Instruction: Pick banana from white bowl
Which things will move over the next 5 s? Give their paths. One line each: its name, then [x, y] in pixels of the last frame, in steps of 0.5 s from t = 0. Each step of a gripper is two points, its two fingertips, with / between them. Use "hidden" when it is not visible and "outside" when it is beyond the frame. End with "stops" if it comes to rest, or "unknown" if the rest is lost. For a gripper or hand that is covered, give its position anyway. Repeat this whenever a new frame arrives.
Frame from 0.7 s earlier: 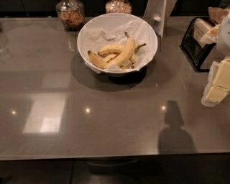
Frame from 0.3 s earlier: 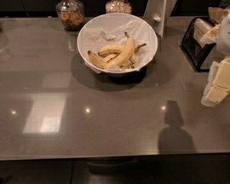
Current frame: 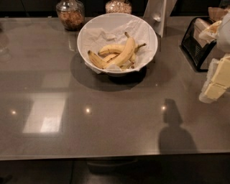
robot gripper: [199, 36]/[203, 100] [182, 22]/[188, 84] [167, 11]/[177, 72] [155, 4]/[170, 66] [132, 6]/[161, 64] [112, 10]/[153, 61] [110, 11]/[153, 59] [107, 16]/[151, 56] [108, 30]/[141, 52] [111, 39]/[136, 51] [111, 41]/[138, 53]

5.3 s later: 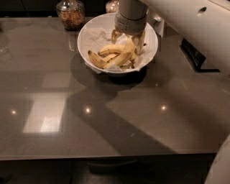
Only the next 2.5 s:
yellow banana: [125, 54] [125, 55] [125, 55] [125, 55] [125, 52] [128, 47]
robot gripper: [114, 44]/[138, 55] [119, 48]/[137, 56] [122, 50]/[136, 56] [123, 50]/[136, 56] [125, 46]/[137, 52] [130, 39]/[141, 48]

